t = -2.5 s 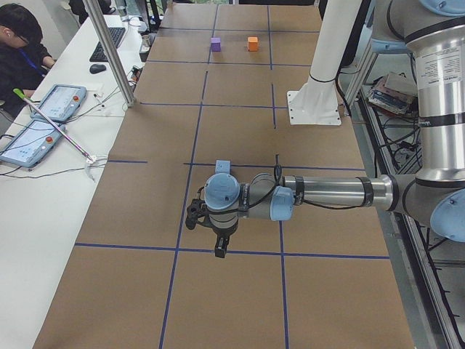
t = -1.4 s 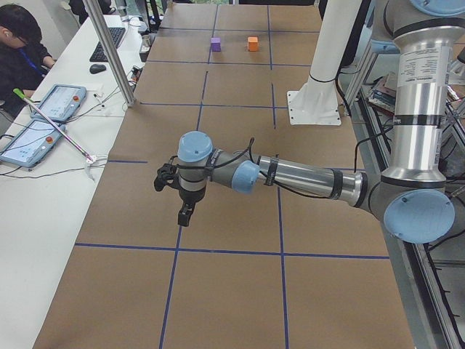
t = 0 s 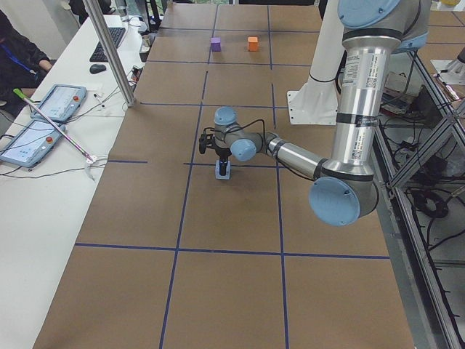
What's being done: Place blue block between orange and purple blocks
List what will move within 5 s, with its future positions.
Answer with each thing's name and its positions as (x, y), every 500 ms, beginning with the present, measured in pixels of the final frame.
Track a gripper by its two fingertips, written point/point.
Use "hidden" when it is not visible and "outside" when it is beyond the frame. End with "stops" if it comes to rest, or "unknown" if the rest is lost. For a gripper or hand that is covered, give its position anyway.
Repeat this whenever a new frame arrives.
light blue block: (223, 169) (218, 154) (214, 138) (218, 127) (223, 117) (227, 106) stops
left gripper: (222, 174)/(223, 167) (219, 159)/(218, 151) (216, 144)/(214, 136) (218, 133)/(217, 125) (221, 121)/(221, 114) (224, 109)/(224, 104) (200, 128)/(202, 122) (184, 168)/(188, 160) (172, 209)/(177, 201) (175, 210)/(179, 202) (177, 211)/(181, 203)
right gripper: outside outside outside outside outside outside (220, 18)/(220, 15) (220, 44)/(220, 41) (221, 76)/(221, 72) (224, 89)/(224, 84) (226, 103)/(227, 97)

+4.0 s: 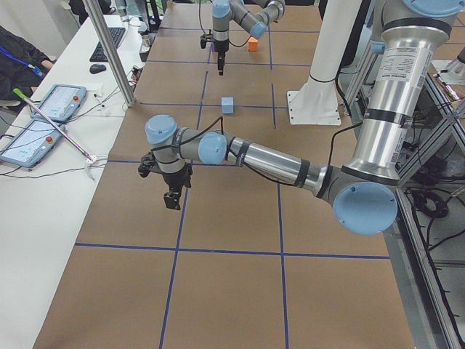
light blue block: (227, 105) (227, 105) (227, 105) (227, 105) (227, 105) (223, 99) (222, 88) (227, 69) (232, 50) (234, 42) (235, 43)
left gripper: (172, 209)/(177, 201) (174, 210)/(178, 202) (177, 211)/(180, 203) stops
right gripper: (221, 75)/(221, 71) (223, 88)/(224, 83) (226, 102)/(227, 96) (227, 108)/(227, 101) (227, 111)/(227, 104) (223, 104)/(223, 97) (222, 92)/(222, 86) (227, 73)/(227, 67) (232, 53)/(232, 48) (234, 43)/(234, 38) (235, 42)/(235, 38)

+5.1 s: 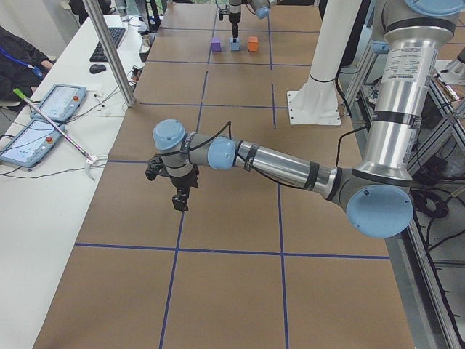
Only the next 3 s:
left gripper: (180, 211)/(184, 203) (178, 217)/(182, 209) (176, 223)/(180, 215) (192, 243)/(196, 235) (202, 259)/(206, 250) (203, 262)/(207, 253) (203, 266)/(207, 257)

